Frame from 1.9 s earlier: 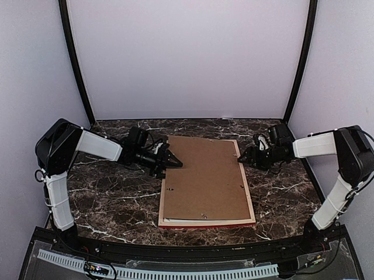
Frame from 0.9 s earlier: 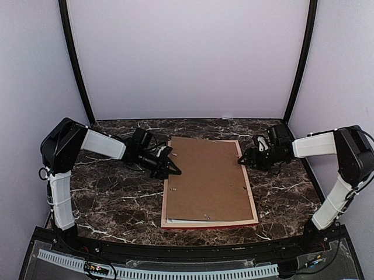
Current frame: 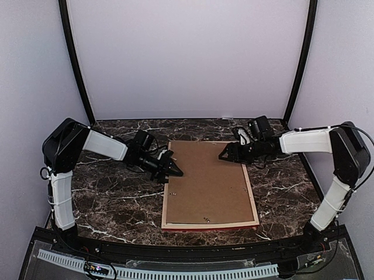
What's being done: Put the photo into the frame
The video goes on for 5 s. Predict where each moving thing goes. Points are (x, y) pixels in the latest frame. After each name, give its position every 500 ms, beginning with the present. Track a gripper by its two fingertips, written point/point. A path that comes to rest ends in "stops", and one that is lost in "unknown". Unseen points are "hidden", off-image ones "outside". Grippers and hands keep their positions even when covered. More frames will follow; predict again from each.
robot's left gripper: (177, 181)/(182, 175) (176, 183)/(183, 175) (175, 183)/(184, 175) (174, 183)/(184, 174) (170, 180)/(182, 173) (170, 180)/(183, 174) (173, 181)/(186, 176) (171, 177)/(186, 174) (168, 179)/(184, 177) (169, 179)/(185, 177) (173, 182)/(188, 179)
robot's right gripper: (219, 158)/(231, 160) (204, 168)/(216, 170) (204, 168)/(216, 169) (206, 167)/(218, 169) (220, 159)/(232, 162) (238, 162)/(251, 164) (234, 167)/(246, 170) (234, 167)/(246, 170) stops

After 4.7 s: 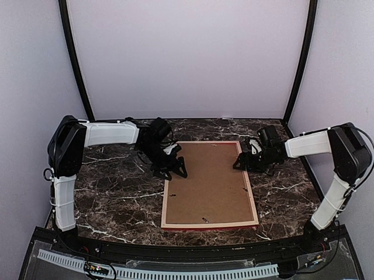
robot's left gripper: (171, 179)/(186, 177) (173, 182)/(188, 179) (175, 179)/(190, 177) (170, 162)/(185, 159) (169, 152)/(183, 149) (173, 152)/(186, 150) (176, 157)/(189, 156) (176, 159)/(190, 158) (165, 151)/(181, 151) (153, 169)/(169, 171) (151, 175)/(168, 176)
robot's right gripper: (233, 167)/(246, 169) (231, 167)/(244, 170) (231, 167)/(244, 170) (233, 162)/(246, 164) (231, 161)/(244, 163) (230, 160)/(243, 163) (230, 161)/(243, 164) (231, 161)/(244, 164) (238, 169)/(251, 171) (240, 184)/(253, 183) (242, 191)/(252, 191)

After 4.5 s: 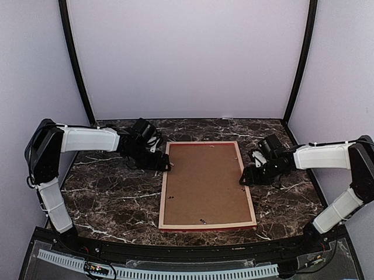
robot's left gripper: (153, 168)/(170, 169) (151, 175)/(168, 176) (155, 177)/(168, 177) (162, 180)/(169, 180) stops
robot's right gripper: (240, 182)/(253, 182) (242, 191)/(252, 191) (242, 191)/(252, 191) (242, 192)/(252, 191) (242, 192)/(252, 191) (242, 191)/(250, 190) (242, 190)/(248, 189) (243, 190)/(249, 189) (240, 182)/(251, 181) (242, 166)/(254, 167) (240, 172)/(250, 172)

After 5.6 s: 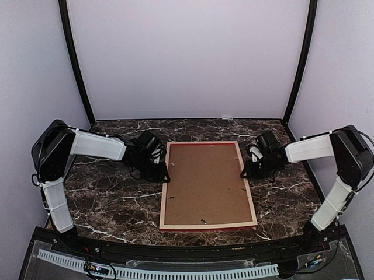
wooden picture frame with red edge: (206, 185) (213, 192) (209, 199) stops
brown backing board: (206, 185) (213, 192) (209, 199) stops
robot's left gripper: (163, 181)/(169, 181) (160, 181)/(175, 181) (155, 173)/(172, 174) (156, 176)/(174, 177) (161, 174)/(175, 175) (161, 175)/(171, 176) (161, 175)/(170, 177) stops
robot's right gripper: (242, 176)/(247, 176) (248, 180)/(251, 180) (244, 186)/(248, 186) stops

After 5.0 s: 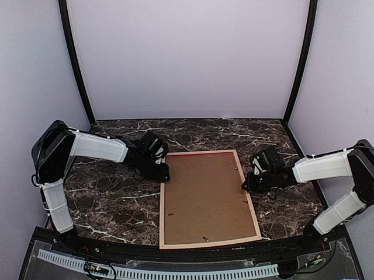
wooden picture frame with red edge: (207, 199) (206, 199) (204, 196) (203, 195) (203, 195) (203, 195) (203, 195) (202, 197) (202, 197) (201, 196) (198, 194)
brown backing board: (207, 199) (206, 199) (204, 196) (203, 195) (203, 195) (203, 195) (203, 195) (202, 196) (202, 196) (201, 195) (198, 193)
robot's left gripper: (160, 178)/(169, 179) (155, 178)/(171, 181) (151, 192)/(169, 197) (152, 204)/(169, 212) (156, 203)/(168, 208) (157, 204)/(165, 207) (156, 204)/(164, 208) (155, 206)/(164, 210) (152, 199)/(167, 206) (150, 188)/(166, 192) (148, 171)/(167, 176)
robot's right gripper: (242, 187)/(246, 187) (242, 186)/(245, 187) (238, 183)/(242, 183) (238, 182)/(241, 183) (238, 182)/(241, 183) (238, 182)/(241, 183) (238, 182)/(241, 183) (237, 183)/(240, 183) (237, 182)/(240, 183) (235, 183)/(241, 184) (233, 177)/(236, 177)

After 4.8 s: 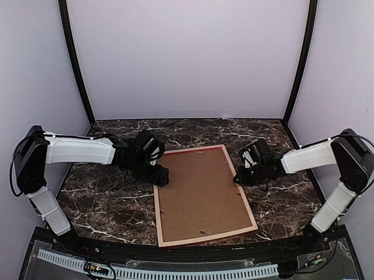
wooden picture frame with red edge: (200, 195) (194, 191) (193, 192) (191, 193) (191, 193) (192, 192) (192, 190) (189, 192) (192, 195) (197, 196) (197, 196)
brown backing board: (200, 194) (194, 190) (193, 191) (191, 193) (191, 193) (192, 192) (192, 190) (189, 192) (192, 195) (197, 196) (197, 196)
robot's left gripper: (149, 176)/(167, 182) (142, 157)/(160, 162) (143, 154)/(159, 160) (149, 153)/(162, 160) (154, 156)/(161, 160) (155, 157)/(158, 158) (149, 161)/(152, 162) (138, 175)/(144, 174) (138, 190)/(146, 190) (131, 201)/(147, 203) (134, 184)/(153, 188)
robot's right gripper: (235, 180)/(238, 180) (223, 170)/(226, 170) (213, 169)/(221, 165) (228, 143)/(245, 136) (248, 154)/(267, 151) (253, 164)/(272, 165) (249, 173)/(267, 178) (243, 186)/(258, 190) (239, 181)/(251, 182) (235, 176)/(251, 175) (242, 181)/(254, 180)

